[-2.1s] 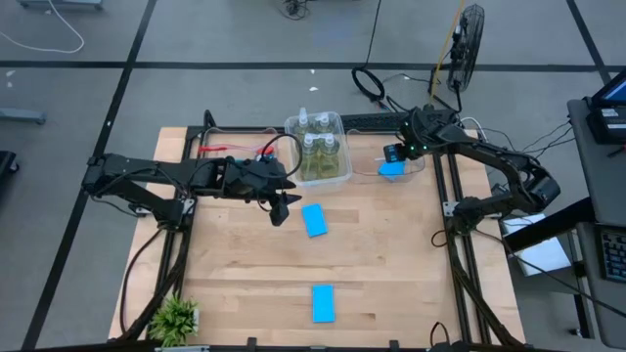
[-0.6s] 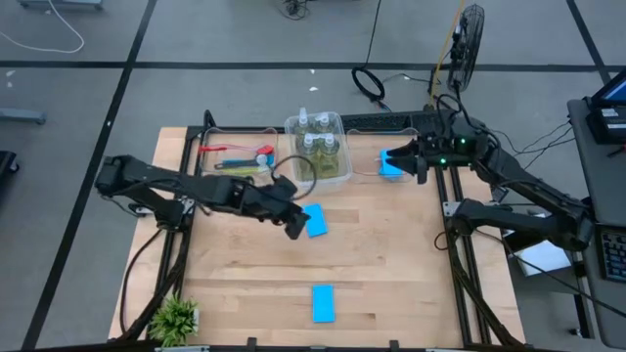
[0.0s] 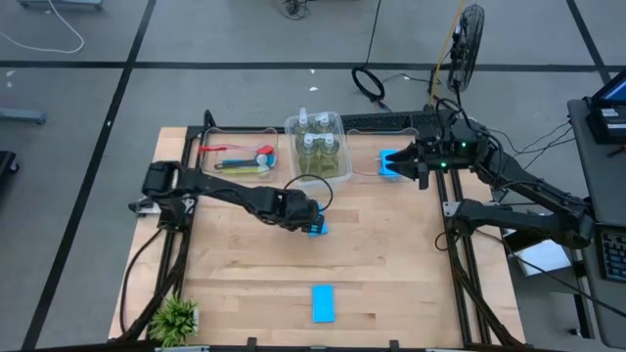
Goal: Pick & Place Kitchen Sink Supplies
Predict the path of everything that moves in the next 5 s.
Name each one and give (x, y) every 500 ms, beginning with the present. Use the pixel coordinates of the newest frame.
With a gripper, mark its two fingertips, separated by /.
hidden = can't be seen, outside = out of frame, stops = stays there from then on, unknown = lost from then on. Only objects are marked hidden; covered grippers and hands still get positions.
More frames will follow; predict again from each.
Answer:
blue sponge: (314, 220) (315, 220) (320, 220) (335, 217) (351, 213) (348, 200) (344, 187) (343, 186) (344, 186) (350, 180) (379, 153)
robot's left gripper: (300, 223)/(310, 225) (305, 224)/(315, 225) (306, 228)/(315, 229) (319, 234)/(319, 234) (346, 218)/(346, 218) (343, 189)/(343, 189) (340, 189)/(340, 189) (340, 190)/(340, 190) (340, 190)/(341, 190) (338, 191)/(342, 196) (323, 205)/(331, 215)
robot's right gripper: (385, 166)/(385, 159) (385, 166)/(385, 159) (385, 165)/(385, 158) (385, 165)/(385, 159) (388, 179)/(385, 172) (372, 187)/(370, 177) (351, 184)/(351, 176) (343, 180)/(345, 175) (344, 176)/(344, 176) (351, 170)/(351, 170) (381, 145)/(382, 145)

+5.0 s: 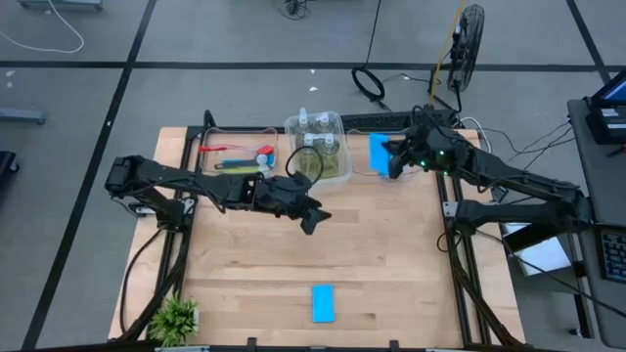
robot's left gripper: (323, 205)/(331, 215) (321, 215)/(329, 225) (322, 215)/(329, 226) (317, 211)/(324, 224) (307, 204)/(315, 216) (288, 191)/(297, 204) (285, 201)/(292, 211) (283, 200)/(290, 212) (283, 201)/(290, 213) (283, 203)/(290, 215) (286, 215)/(292, 226)
robot's right gripper: (381, 145)/(382, 145) (385, 137)/(385, 137) (381, 138)/(381, 138) (375, 144)/(375, 144) (375, 150)/(375, 150) (376, 152)/(376, 152) (376, 153)/(377, 152) (374, 153)/(379, 151) (374, 143)/(380, 141) (371, 151)/(374, 148) (381, 171)/(381, 164)

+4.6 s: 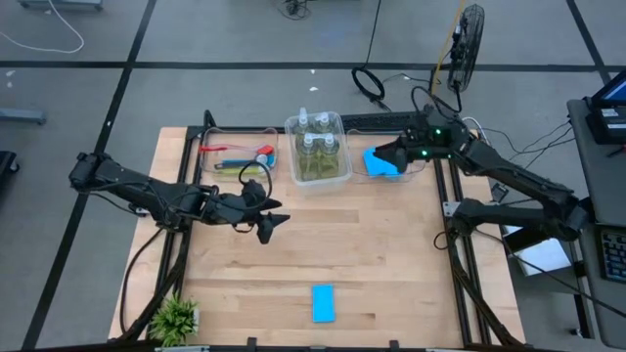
blue sponge: (323, 303) (323, 303) (323, 303) (323, 303) (323, 303) (323, 303) (323, 302) (325, 297) (327, 292) (337, 279) (354, 259)
robot's left gripper: (284, 205)/(290, 217) (287, 216)/(293, 227) (292, 236)/(298, 244) (312, 273)/(320, 278) (312, 292)/(325, 293) (308, 301)/(322, 300) (305, 298)/(320, 297) (304, 305)/(312, 304) (314, 299)/(315, 299) (327, 282)/(327, 282) (346, 262)/(346, 262)
robot's right gripper: (372, 154)/(374, 150) (383, 174)/(383, 167) (392, 179)/(390, 173) (397, 189)/(394, 183) stops

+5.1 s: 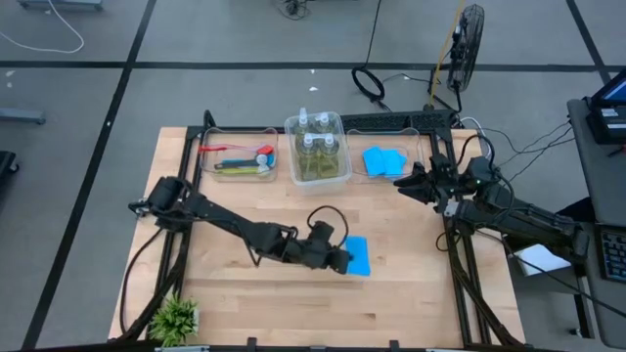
blue sponge: (357, 255) (368, 241) (370, 231) (370, 226) (369, 225) (367, 220) (362, 208) (357, 196) (356, 193) stops
robot's left gripper: (350, 258)/(350, 258) (363, 242)/(363, 242) (365, 229)/(365, 229) (365, 227)/(365, 227) (364, 227)/(364, 227) (363, 224)/(363, 224) (361, 208)/(361, 208) (351, 195)/(351, 195) stops
robot's right gripper: (397, 189)/(394, 184) (397, 188)/(393, 184) (394, 193)/(391, 188) (395, 197)/(391, 191) (397, 192)/(389, 184) (398, 204)/(387, 193) (385, 209)/(379, 199) (373, 206)/(370, 193) (362, 200)/(361, 188) (356, 193)/(356, 184) (356, 189)/(356, 188)

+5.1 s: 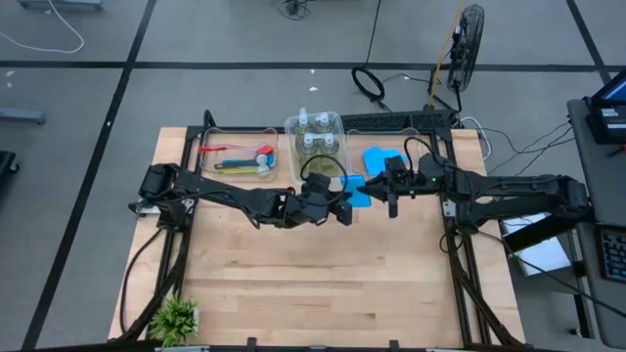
blue sponge: (355, 191) (362, 177) (370, 164) (372, 157) (372, 156) (372, 154) (372, 156) (372, 158) (373, 158) (368, 159) (363, 160)
robot's left gripper: (350, 192)/(350, 193) (348, 199)/(357, 205) (340, 205)/(350, 220) (305, 187)/(316, 202) (279, 183)/(288, 197) (260, 177)/(266, 191) (249, 177)/(255, 190) (245, 178)/(250, 191) stops
robot's right gripper: (357, 188)/(357, 188) (365, 178)/(365, 178) (372, 164)/(372, 164) (376, 145)/(376, 145) (375, 137)/(375, 137) (370, 146)/(370, 146) (369, 152)/(369, 152) (371, 155)/(371, 155) (370, 155)/(372, 155) (367, 154)/(373, 153) (369, 143)/(374, 143)

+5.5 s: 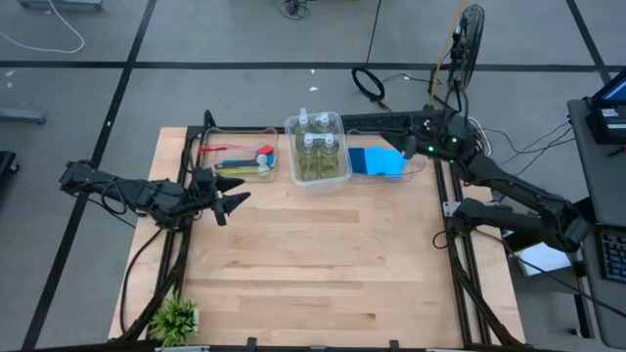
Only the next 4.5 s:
robot's left gripper: (246, 181)/(251, 194) (238, 177)/(241, 192) (231, 178)/(231, 196) (236, 187)/(235, 204) (239, 190)/(237, 207) (238, 188)/(237, 204) (236, 189)/(235, 206) (238, 197)/(237, 216) stops
robot's right gripper: (379, 133)/(381, 131) (399, 137)/(399, 133) (415, 154)/(415, 148) (409, 162)/(410, 157) (398, 176)/(397, 172) (397, 187)/(395, 183) (395, 191)/(393, 186) stops

